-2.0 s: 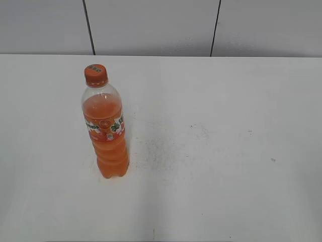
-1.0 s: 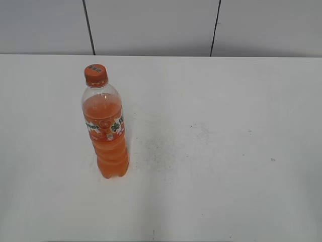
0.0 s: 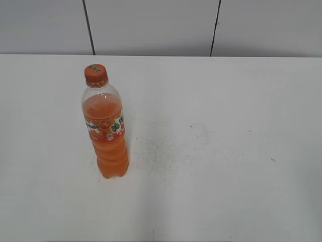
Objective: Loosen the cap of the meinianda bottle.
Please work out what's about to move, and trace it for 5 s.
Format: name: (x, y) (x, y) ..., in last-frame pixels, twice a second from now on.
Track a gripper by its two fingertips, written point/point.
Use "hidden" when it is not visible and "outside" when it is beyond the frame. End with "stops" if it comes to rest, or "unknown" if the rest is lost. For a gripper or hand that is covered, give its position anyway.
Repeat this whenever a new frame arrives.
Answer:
orange Mirinda soda bottle: (106, 128) (106, 128) (106, 128) (106, 128) (106, 128) (106, 128) (106, 127) (113, 125) (139, 118) (165, 111) (193, 114)
orange bottle cap: (96, 74) (96, 74) (96, 74) (96, 74) (96, 74) (96, 74) (96, 73) (105, 71) (137, 63) (169, 56) (204, 60)
robot's left gripper: outside outside outside outside/(5, 96) (58, 123)/(60, 141) (87, 128)/(89, 148) (107, 130)/(110, 151) (109, 131)/(112, 146) (125, 126)/(128, 141) (159, 113)/(164, 130) (194, 122)/(200, 140)

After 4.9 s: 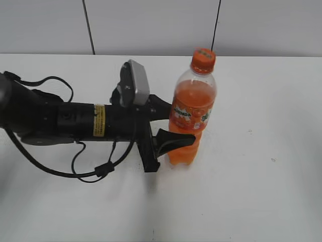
orange Mirinda soda bottle: (191, 112) (197, 119) (200, 123) stops
orange bottle cap: (203, 59) (206, 65) (208, 69) (208, 70) (208, 71) stops
robot's left gripper: (186, 118)/(192, 136) (195, 127)/(202, 144) (196, 128)/(203, 144) stops
robot's right gripper: outside outside (293, 28)/(313, 24) (215, 65)/(234, 59) (207, 71)/(225, 65) (206, 76)/(216, 70) (216, 80)/(208, 66) (216, 76)/(207, 45) (204, 57)/(231, 54) (200, 74)/(218, 72) (211, 81)/(205, 68)

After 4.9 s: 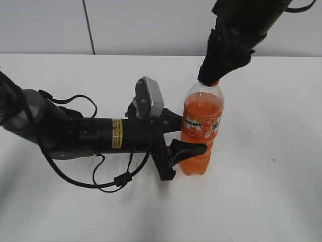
robot's right gripper: (207, 79)/(210, 68) (210, 84)/(197, 57) (205, 54)/(228, 47) (201, 75)/(219, 72) (211, 81)/(205, 68) (217, 82)/(203, 51) (211, 54)/(234, 44) (203, 65)/(226, 61) (203, 72)/(216, 70) (212, 77)/(207, 63) (215, 73)/(206, 40)

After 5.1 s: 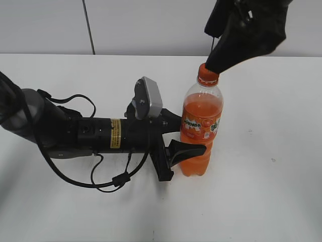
robot's right gripper: (213, 65)/(212, 36) (198, 63)/(223, 60) (202, 72)/(214, 68) (210, 76)/(207, 63) (209, 58)/(220, 38) (195, 70)/(221, 67) (202, 74)/(213, 69) (209, 79)/(206, 65) (208, 67)/(212, 46) (204, 66)/(226, 62) (203, 69)/(220, 67)

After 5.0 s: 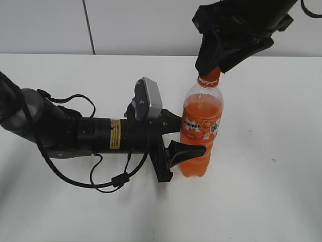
orange bottle cap: (209, 74) (209, 73) (208, 60) (249, 51) (300, 73) (280, 120) (264, 139) (262, 140) stops
robot's left gripper: (197, 131)/(203, 148) (197, 131)/(203, 148) (197, 132)/(203, 149) (197, 132)/(203, 149) (197, 132)/(203, 149) (197, 131)/(203, 147) (197, 130)/(203, 147) (196, 130)/(203, 147) (195, 135)/(202, 161) (143, 124)/(145, 147) (12, 61)/(31, 72)
robot's right gripper: (202, 70)/(219, 68) (204, 74)/(216, 71) (208, 76)/(208, 64) (229, 42)/(235, 32) (306, 77)/(319, 73) (267, 123)/(278, 122) (259, 139)/(273, 137) (255, 141)/(277, 137) (258, 144)/(280, 140) (269, 109)/(293, 103) (294, 45)/(321, 35)

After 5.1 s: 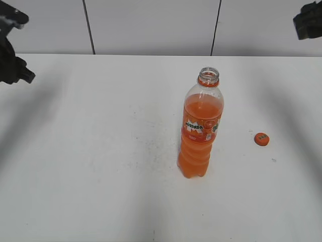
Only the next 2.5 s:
robot's left gripper: outside/(18, 72) outside outside outside stops
robot's right gripper: (302, 37)/outside outside outside outside stops

